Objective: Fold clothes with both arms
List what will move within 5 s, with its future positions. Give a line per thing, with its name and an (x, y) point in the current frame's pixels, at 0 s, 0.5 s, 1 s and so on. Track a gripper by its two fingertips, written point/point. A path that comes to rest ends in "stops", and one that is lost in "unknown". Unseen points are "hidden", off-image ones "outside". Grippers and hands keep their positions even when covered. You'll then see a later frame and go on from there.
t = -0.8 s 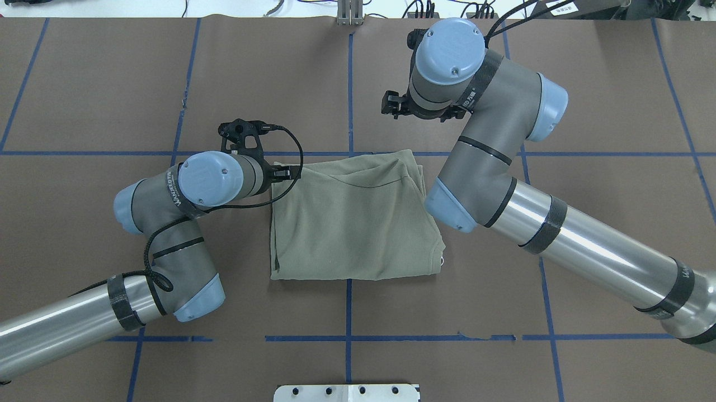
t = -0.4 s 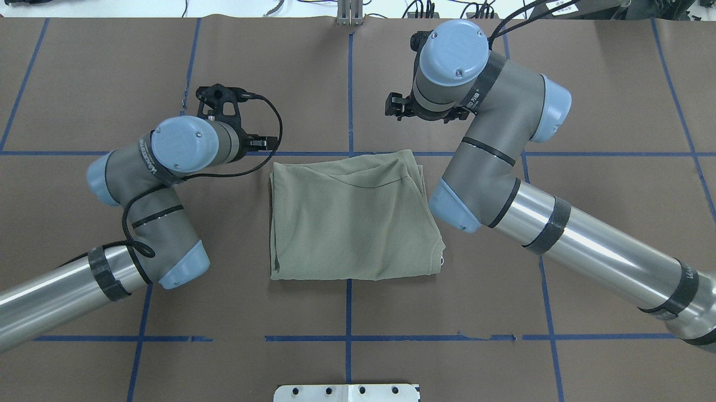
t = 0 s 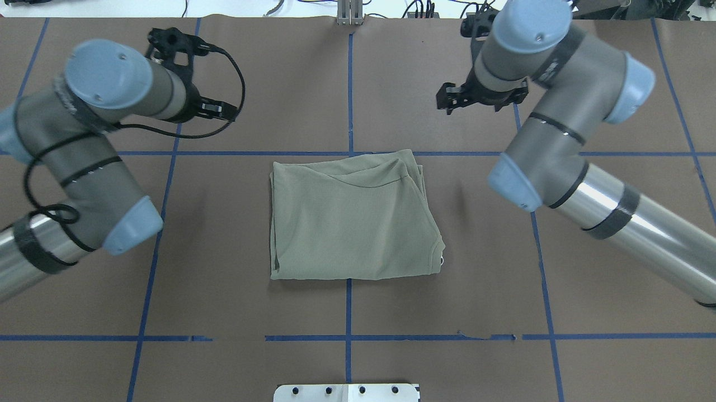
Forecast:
robot's left gripper: (183, 105)/(226, 114) (20, 66)/(71, 94) outside outside outside outside outside outside stops
robot's right gripper: (450, 110)/(494, 107) (610, 92)/(655, 77) outside outside outside outside outside outside outside outside outside

